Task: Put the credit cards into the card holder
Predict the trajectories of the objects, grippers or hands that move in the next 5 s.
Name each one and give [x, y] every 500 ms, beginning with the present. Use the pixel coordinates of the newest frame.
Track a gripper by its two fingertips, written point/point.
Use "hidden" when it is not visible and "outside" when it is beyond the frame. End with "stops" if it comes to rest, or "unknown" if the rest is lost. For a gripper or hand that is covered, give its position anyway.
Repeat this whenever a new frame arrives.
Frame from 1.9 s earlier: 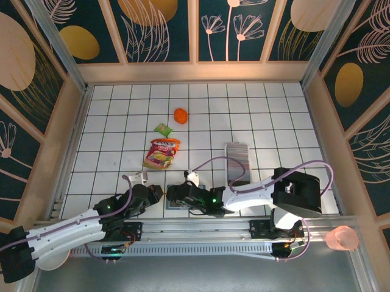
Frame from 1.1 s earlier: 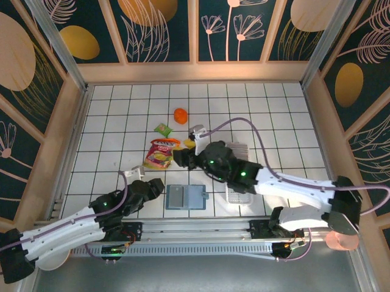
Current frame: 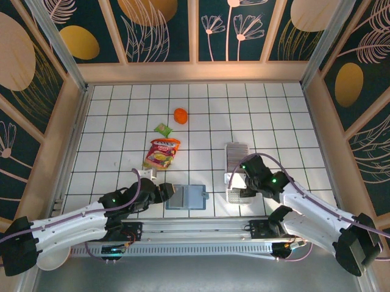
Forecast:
robot's right gripper: [241, 188]/[241, 168] [239, 183]/[239, 172] [240, 180]/[239, 176] [241, 179]/[240, 178] [241, 177]/[241, 177] [242, 180]/[242, 180] [241, 181]/[241, 169] [239, 182]/[239, 160] [238, 180]/[237, 161] [238, 180]/[237, 165] [239, 178]/[238, 168]

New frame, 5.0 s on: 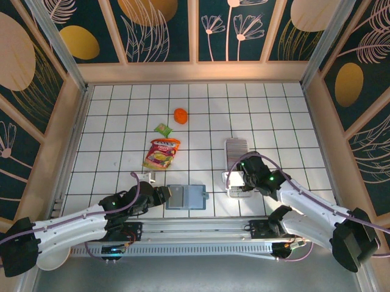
black credit card: hidden hidden hidden hidden hidden [194, 184] [192, 187] [190, 191] [188, 194] [186, 195] [185, 197]
robot's right gripper: [239, 178]/[238, 168] [240, 177]/[239, 169] [240, 176]/[239, 170] [240, 175]/[240, 175] [217, 171]/[217, 171] [195, 183]/[195, 183] [188, 191]/[188, 191] [190, 191]/[190, 191] [189, 192]/[189, 192] [187, 193]/[187, 193] [186, 196]/[186, 196]

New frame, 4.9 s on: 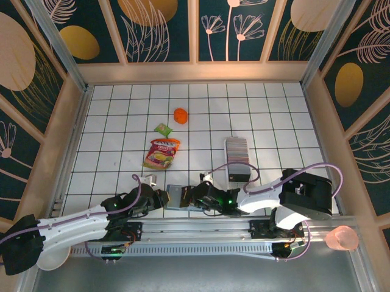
black credit card: [185, 196] [184, 197] [184, 197] [182, 197] [177, 197] stops
robot's right gripper: [187, 196]/[187, 196] [184, 195]/[184, 195] [180, 194]/[188, 197] [183, 195]/[191, 196] [177, 193]/[186, 195] [188, 194]/[188, 194] [186, 195]/[186, 195] [189, 197]/[196, 198] [193, 202]/[202, 203] [187, 201]/[198, 203] [180, 197]/[190, 199]

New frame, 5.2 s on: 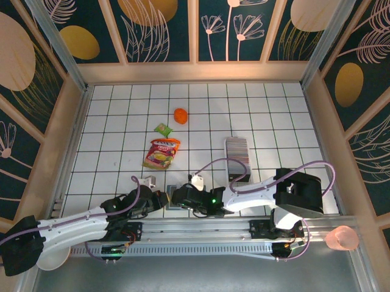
black credit card: [239, 178] [239, 178] [239, 178] [239, 178] [239, 178] [239, 178] hidden hidden hidden hidden [204, 160]
robot's left gripper: [168, 197]/[168, 197] [167, 195]/[167, 195] [165, 194]/[166, 194] [163, 189]/[165, 188] [163, 185]/[167, 183] [163, 185]/[168, 184] [163, 187]/[168, 186] stops
robot's right gripper: [176, 196]/[185, 198] [166, 190]/[174, 190] [178, 167]/[187, 162] [220, 161]/[227, 142] [248, 173]/[251, 153] [245, 175]/[245, 155] [238, 178]/[235, 159] [237, 177]/[236, 166] [238, 173]/[237, 167] [237, 171]/[236, 171] [205, 159]/[205, 159]

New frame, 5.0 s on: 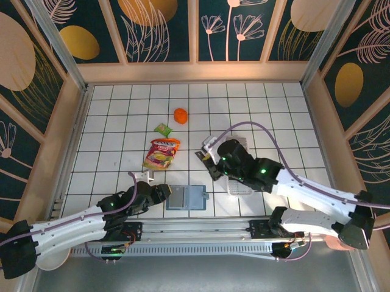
black credit card: [204, 160] [192, 187] [189, 194] [187, 195] [185, 196] [182, 196] [178, 196] stops
robot's left gripper: [165, 189]/[169, 188] [165, 192]/[169, 191] [166, 193]/[169, 192] [166, 195]/[169, 194] [166, 196]/[169, 195] [167, 196]/[169, 195] [167, 196]/[169, 195] [166, 196]/[168, 195] [162, 196]/[168, 194] [165, 197]/[172, 196] [165, 196]/[172, 195]
robot's right gripper: [205, 159]/[205, 159] [191, 187]/[191, 187] [192, 190]/[192, 190] [191, 193]/[191, 193] [188, 194]/[188, 194] [186, 194]/[186, 194] [177, 193]/[182, 195] [183, 195]/[187, 195] [181, 193]/[188, 193] [197, 190]/[209, 191] [202, 191]/[211, 191]

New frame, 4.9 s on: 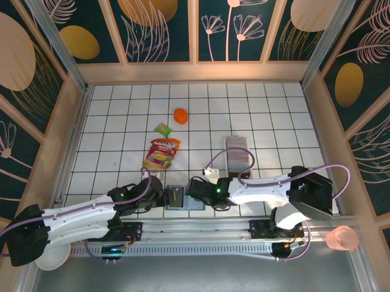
blue card holder: [185, 198] [185, 198] [185, 198] [189, 198] [192, 198] [195, 198] [196, 198] stops
black credit card: [175, 196] [175, 196] [175, 196] [179, 196] [183, 196] [186, 195] hidden hidden hidden hidden hidden
robot's left gripper: [165, 196]/[173, 195] [163, 198]/[171, 197] [164, 197]/[172, 197] [165, 198]/[173, 197] [171, 196]/[178, 195] [179, 192]/[185, 191] [196, 192]/[201, 191] [204, 194]/[207, 193] [205, 197]/[205, 197] [202, 189]/[204, 189] [190, 191]/[191, 191]
robot's right gripper: [200, 191]/[211, 191] [204, 191]/[210, 191] [208, 190]/[212, 190] [214, 190]/[218, 190] [218, 192]/[218, 192] [219, 194]/[219, 194] [217, 193]/[217, 193] [214, 192]/[216, 192] [213, 191]/[220, 192] [215, 189]/[224, 191] [213, 192]/[222, 195]

